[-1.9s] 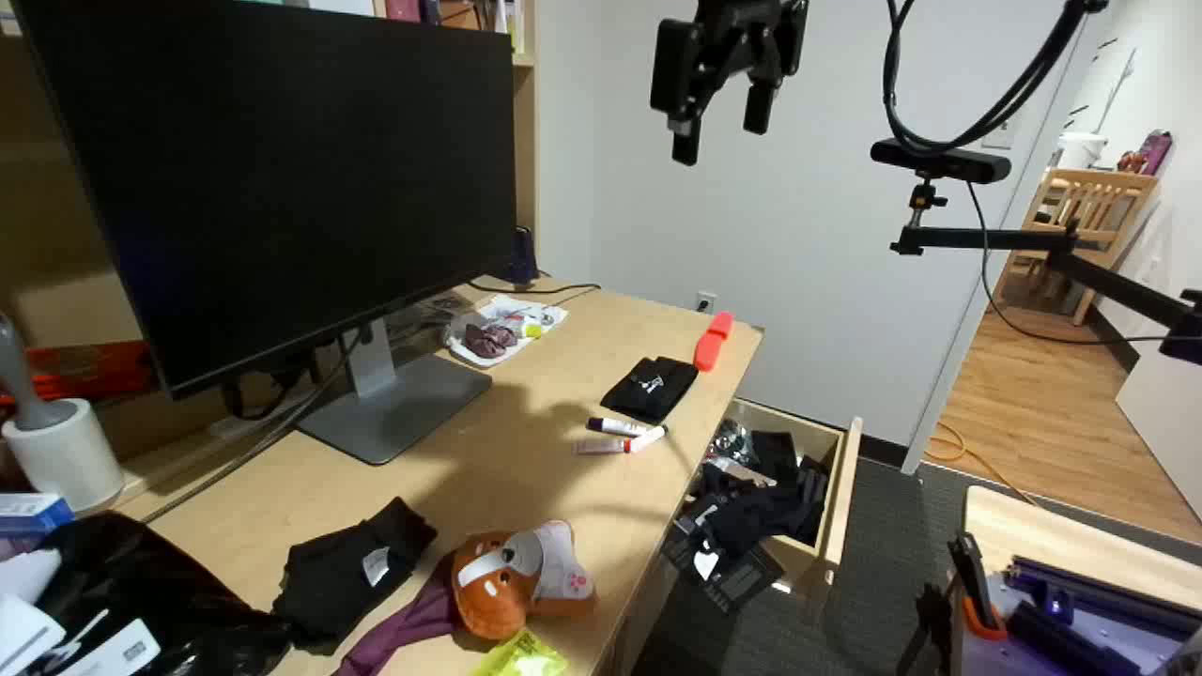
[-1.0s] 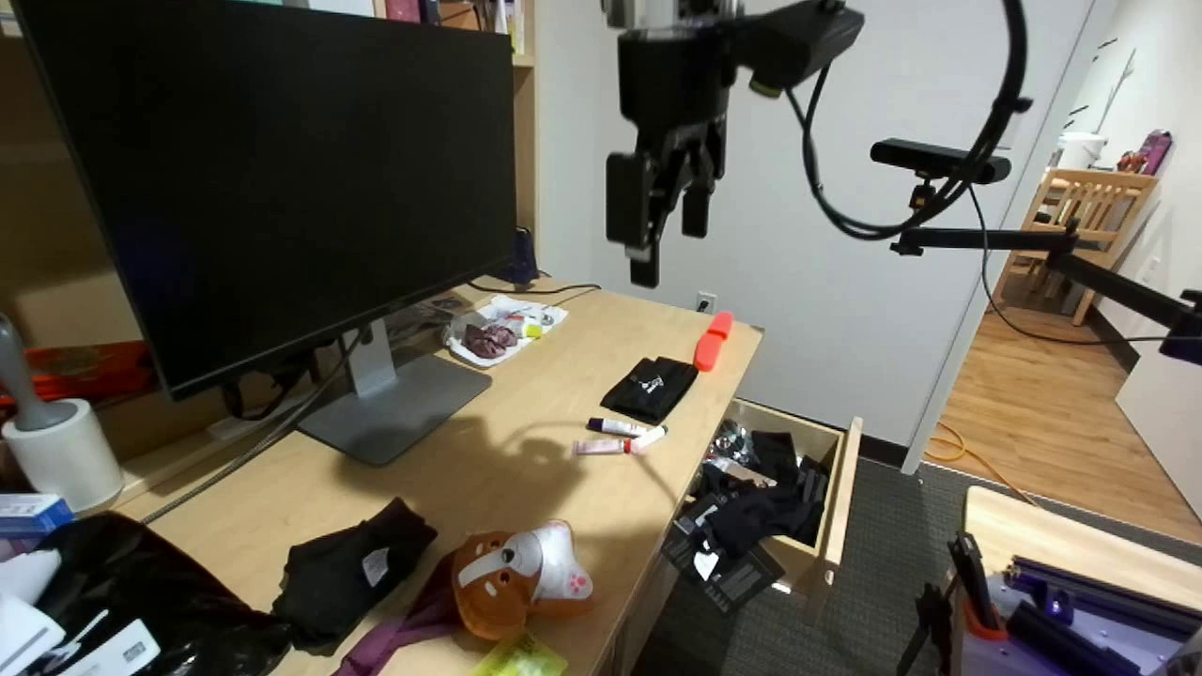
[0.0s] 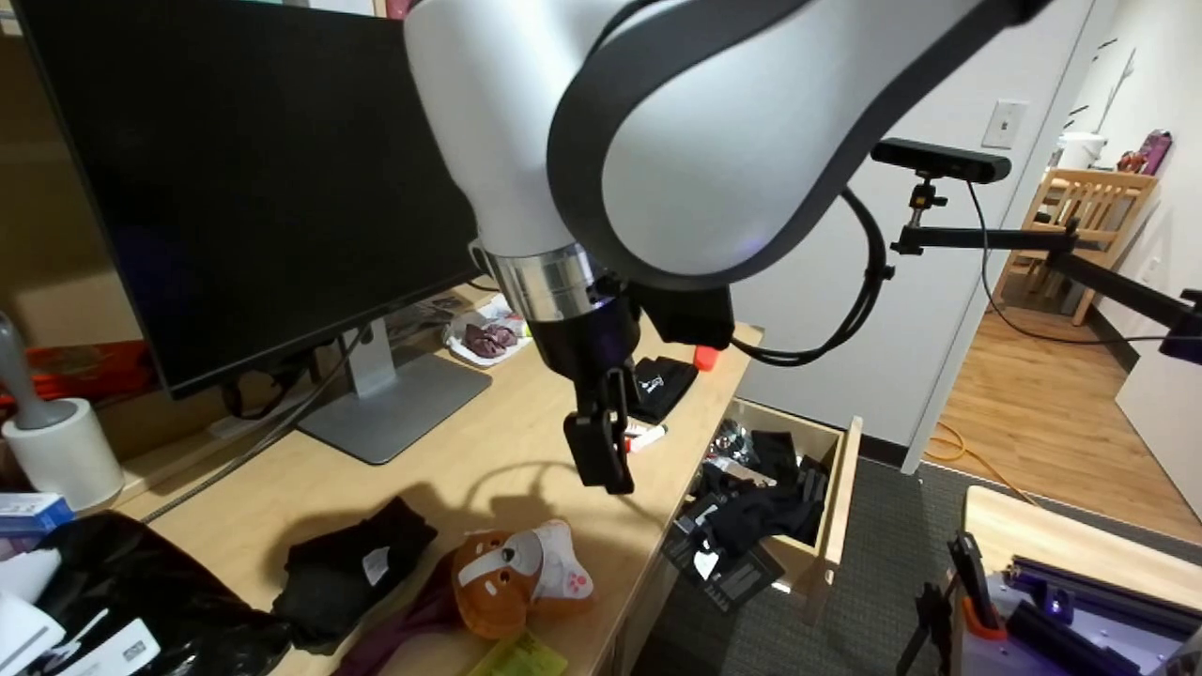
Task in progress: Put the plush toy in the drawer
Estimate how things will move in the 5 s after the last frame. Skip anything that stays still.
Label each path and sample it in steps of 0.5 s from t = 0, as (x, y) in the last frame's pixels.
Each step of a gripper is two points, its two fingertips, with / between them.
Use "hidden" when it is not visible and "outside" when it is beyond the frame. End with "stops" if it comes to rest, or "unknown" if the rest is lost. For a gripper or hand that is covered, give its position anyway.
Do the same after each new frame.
orange and white plush toy: (520, 580) (520, 581) (511, 586) (499, 565) (488, 544) (494, 515) (572, 453) (649, 390) (692, 368) (695, 363) (712, 330)
gripper: (630, 405)/(621, 484) (580, 477)/(582, 557) (529, 540)/(540, 620) (496, 559)/(507, 629) (499, 572)/(503, 602) (489, 506)/(488, 517) (551, 417)/(547, 424) (652, 383)/(646, 388) (701, 371)/(694, 375) (700, 371)/(693, 375) (714, 335)/(707, 337)

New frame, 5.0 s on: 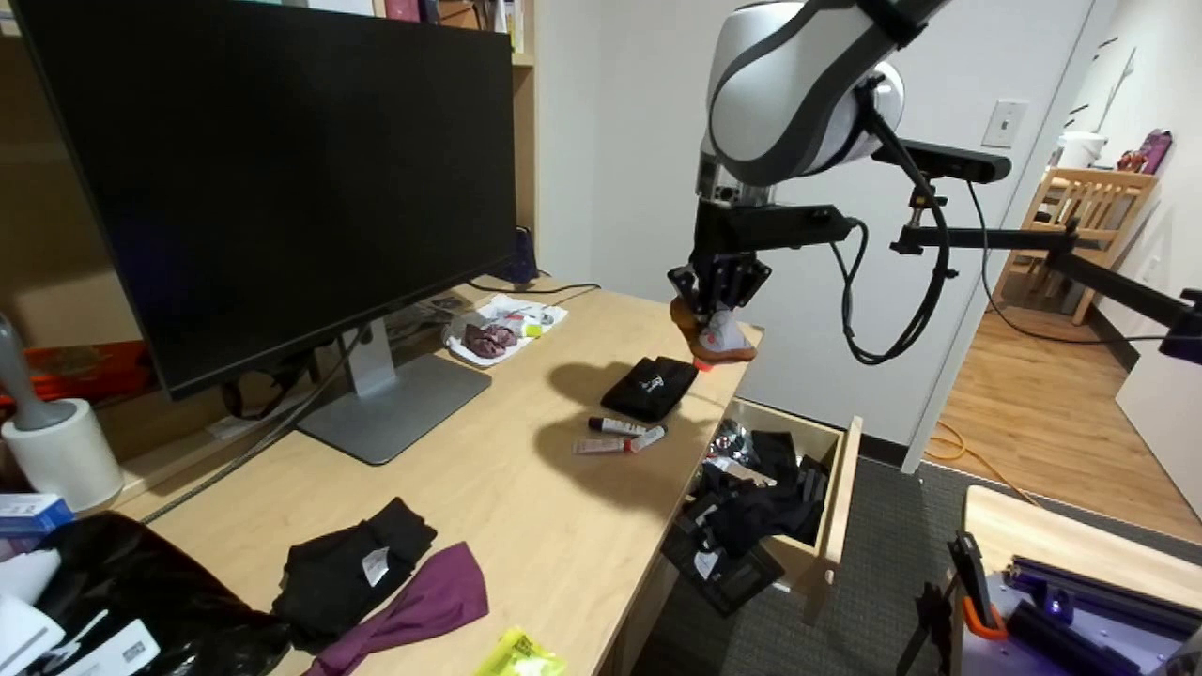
orange and white plush toy: (712, 330) (761, 330) (786, 347) (779, 370) (772, 392) (782, 398) (793, 404) (762, 441) (755, 453) stops
gripper: (714, 335)/(707, 337) (767, 334)/(759, 335) (787, 352)/(779, 351) (767, 383)/(760, 382) (777, 395)/(770, 394) (805, 407)/(798, 406) (806, 406)/(778, 401) (805, 398)/(755, 389) (789, 380)/(739, 368) (757, 342)/(701, 328) (736, 343)/(674, 343)

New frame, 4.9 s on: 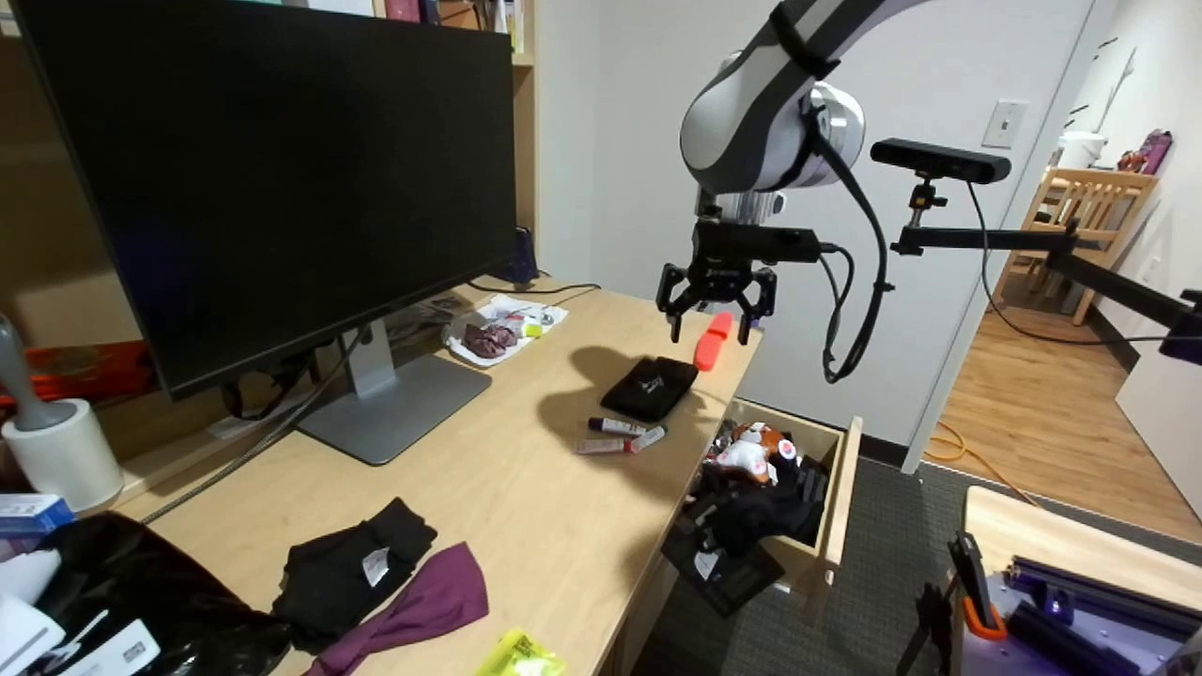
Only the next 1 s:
gripper: (740, 343)/(678, 341) (721, 344)/(660, 358) (711, 350)/(666, 379)

